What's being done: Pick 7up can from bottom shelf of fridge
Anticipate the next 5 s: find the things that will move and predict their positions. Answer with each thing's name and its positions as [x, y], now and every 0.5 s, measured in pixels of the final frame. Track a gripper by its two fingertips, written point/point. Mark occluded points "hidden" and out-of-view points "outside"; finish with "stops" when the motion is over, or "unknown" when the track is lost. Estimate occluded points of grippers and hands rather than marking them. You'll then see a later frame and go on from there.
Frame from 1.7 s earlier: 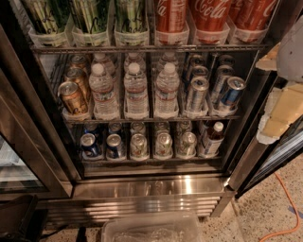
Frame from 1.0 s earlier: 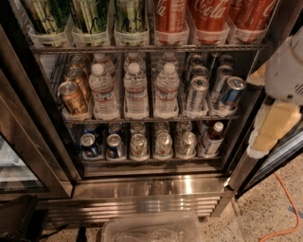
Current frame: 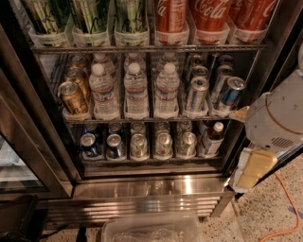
robot gripper: [230, 116]/[236, 190] [223, 131]/[224, 202] [216, 146]/[213, 214] [198, 151]/[197, 218] [195, 152]/[194, 217] [188, 156]/[184, 218] [179, 159]/[172, 218] [173, 160]/[163, 216] [171, 159]/[159, 214] [174, 157]/[157, 210] [178, 152]/[155, 200]

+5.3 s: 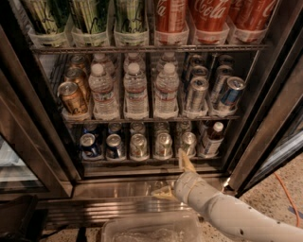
robot gripper: [180, 150]/[152, 194] [185, 151]/[152, 190] [187, 154]/[150, 189] [184, 153]/[150, 183] [181, 153]/[150, 178] [179, 152]/[150, 173] [177, 150]/[149, 169] [177, 148]/[148, 165] [174, 146]/[147, 160] [174, 144]/[149, 155] [176, 141]/[151, 151]

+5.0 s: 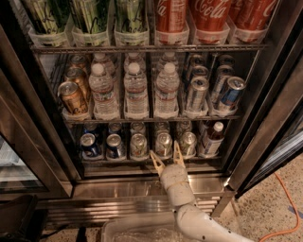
7up can: [163, 145] [163, 145] [163, 145] [163, 145] [163, 145] [163, 145] [163, 145] [162, 145] [160, 146] [157, 146] [162, 152]
robot gripper: [176, 141]/[151, 151] [176, 140]/[152, 148] [175, 138]/[151, 147] [175, 139]/[150, 147] [174, 139]/[151, 146] [174, 140]/[152, 146] [173, 140]/[152, 146] [172, 140]/[151, 147] [170, 139]/[149, 149] [169, 139]/[147, 151] [172, 144]/[152, 159]

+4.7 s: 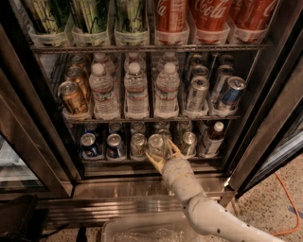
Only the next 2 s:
7up can: [157, 146] [165, 155] [171, 159] [172, 159] [166, 156]
robot gripper: [168, 139]/[146, 152] [174, 146]/[154, 162] [179, 150]/[161, 169] [179, 149]/[164, 172] [172, 145]/[157, 168]

